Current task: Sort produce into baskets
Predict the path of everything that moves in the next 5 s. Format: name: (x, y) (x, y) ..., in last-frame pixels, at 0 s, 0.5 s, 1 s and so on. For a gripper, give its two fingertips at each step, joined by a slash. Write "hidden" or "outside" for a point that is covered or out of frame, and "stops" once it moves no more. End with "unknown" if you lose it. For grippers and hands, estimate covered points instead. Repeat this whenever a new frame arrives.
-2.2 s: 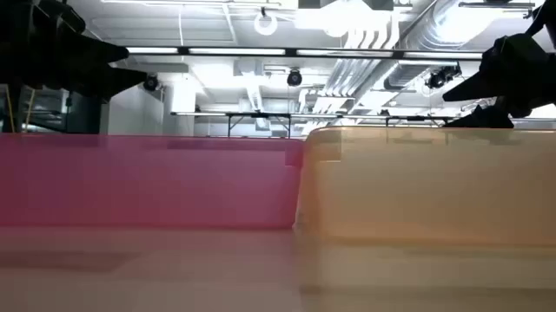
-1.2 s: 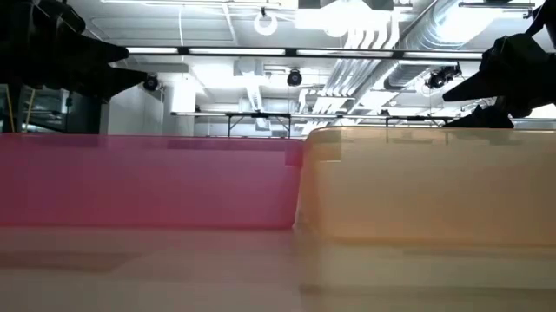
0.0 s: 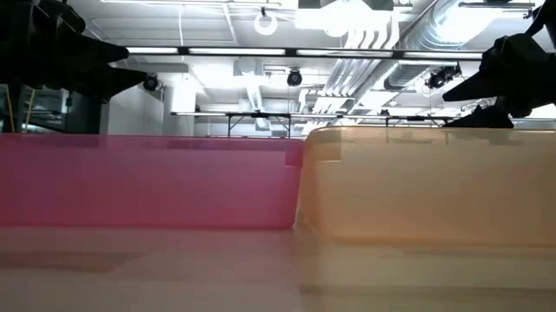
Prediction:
robot's right gripper: (443, 100)/(441, 130) (443, 100)/(441, 130) (443, 100)/(441, 130) (440, 89)/(439, 126) (434, 27)/(429, 75) (384, 32)/(394, 75) (376, 79)/(399, 103) (440, 132)/(477, 133) (461, 173)/(484, 167) (455, 199)/(472, 189) (473, 189)/(480, 181)

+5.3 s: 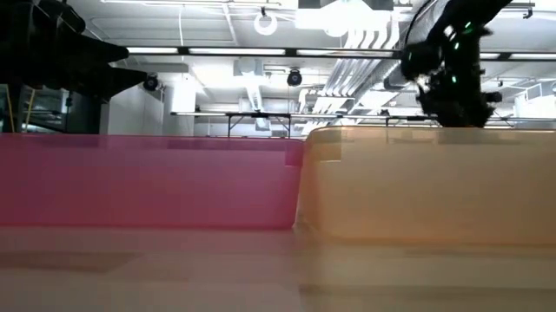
orange fruit: hidden (341, 114) (292, 120) (288, 127) hidden hidden hidden hidden hidden hidden hidden
robot's left gripper: (148, 79)/(131, 58) (148, 79)/(131, 59) (148, 79)/(131, 58) (148, 72)/(132, 48) (148, 25)/outside (145, 112)/(166, 99) (145, 144)/(174, 137) (149, 151)/(178, 146) (134, 172)/(166, 171) (134, 170)/(165, 169) (143, 182)/(173, 179)
robot's right gripper: (453, 150)/(469, 145) (318, 105)/(333, 128) (277, 116)/(294, 137) (273, 122)/(296, 145) (273, 94)/(296, 116) (291, 84)/(312, 102) (337, 57)/(355, 74) (349, 68)/(369, 87) stops

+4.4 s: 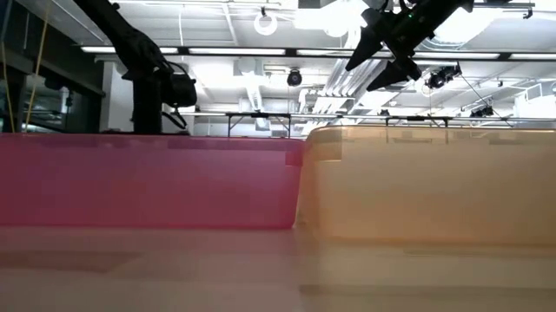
robot's left gripper: (132, 170)/(163, 170) (143, 180)/(173, 177) (149, 172)/(178, 169) (168, 154)/(194, 150) (161, 152)/(163, 155) (171, 160)/(153, 166) (170, 167)/(145, 170) (186, 178)/(160, 183) (179, 178)/(170, 181) (180, 155)/(173, 160) (170, 132)/(180, 136)

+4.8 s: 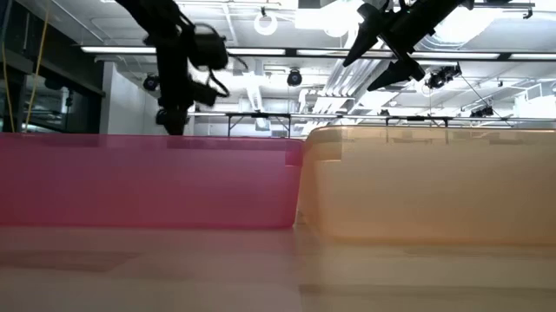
orange fruit: hidden hidden hidden hidden hidden hidden (270, 151) (284, 147) hidden hidden hidden
robot's left gripper: (179, 132)/(178, 140) (180, 142)/(201, 140) (174, 167)/(200, 167) (174, 187)/(201, 188) (190, 142)/(212, 140) (265, 119)/(283, 105) (262, 151)/(282, 140) (281, 132)/(301, 116) (255, 109)/(274, 95) (191, 65)/(212, 58) (175, 67)/(194, 62)
robot's right gripper: (344, 66)/(367, 90) (345, 67)/(367, 90) (349, 73)/(372, 94) (350, 74)/(372, 94) (351, 75)/(374, 95) (353, 74)/(376, 92) (356, 77)/(381, 95) (363, 77)/(389, 94) (386, 120)/(420, 128) (390, 163)/(424, 169) (385, 187)/(419, 193)

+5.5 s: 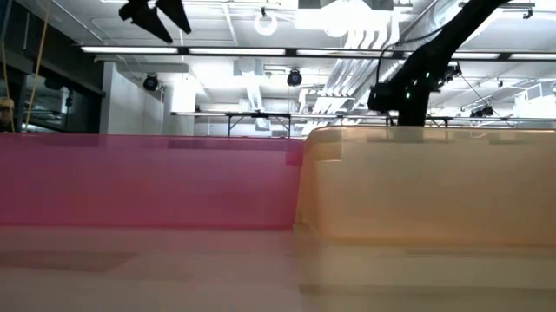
orange fruit: hidden (366, 117) (341, 121) (317, 124) (302, 127) hidden hidden hidden hidden hidden hidden
robot's left gripper: (171, 41)/(188, 33) (192, 42)/(205, 24) (206, 47)/(217, 18) (196, 28)/outside (194, 24)/outside (187, 70)/(205, 51) (130, 139)/(157, 142) (123, 153)/(154, 157) (118, 176)/(149, 183) (135, 176)/(157, 181) (208, 107)/(227, 99)
robot's right gripper: (386, 178)/(414, 182) (348, 112)/(366, 126) (286, 116)/(304, 135) (292, 123)/(311, 139) (284, 113)/(308, 135) (298, 82)/(317, 105) (324, 88)/(345, 107) (326, 100)/(349, 116) stops

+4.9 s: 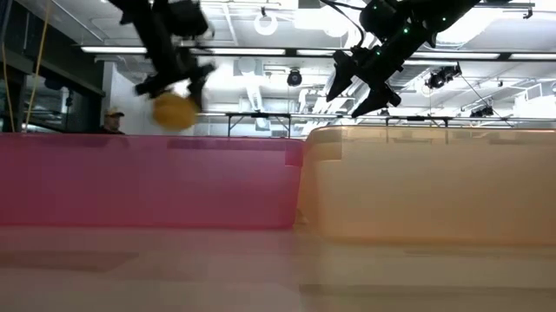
orange fruit: (175, 111) (248, 119) (266, 149) hidden hidden hidden hidden hidden hidden hidden hidden
robot's left gripper: (183, 118)/(203, 114) (260, 122)/(277, 113) (278, 136)/(298, 123) (262, 127)/(283, 110) (183, 68)/(200, 48) outside outside outside outside (33, 55)/(23, 21) (254, 68)/(269, 46)
robot's right gripper: (327, 101)/(350, 116) (331, 77)/(353, 96) (349, 68)/(370, 87) (355, 73)/(376, 91) (351, 65)/(366, 84) (347, 33)/(358, 67) (345, 23)/(362, 62) (345, 23)/(362, 61) (345, 23)/(362, 61) (354, 16)/(371, 49) (360, 34)/(377, 60)

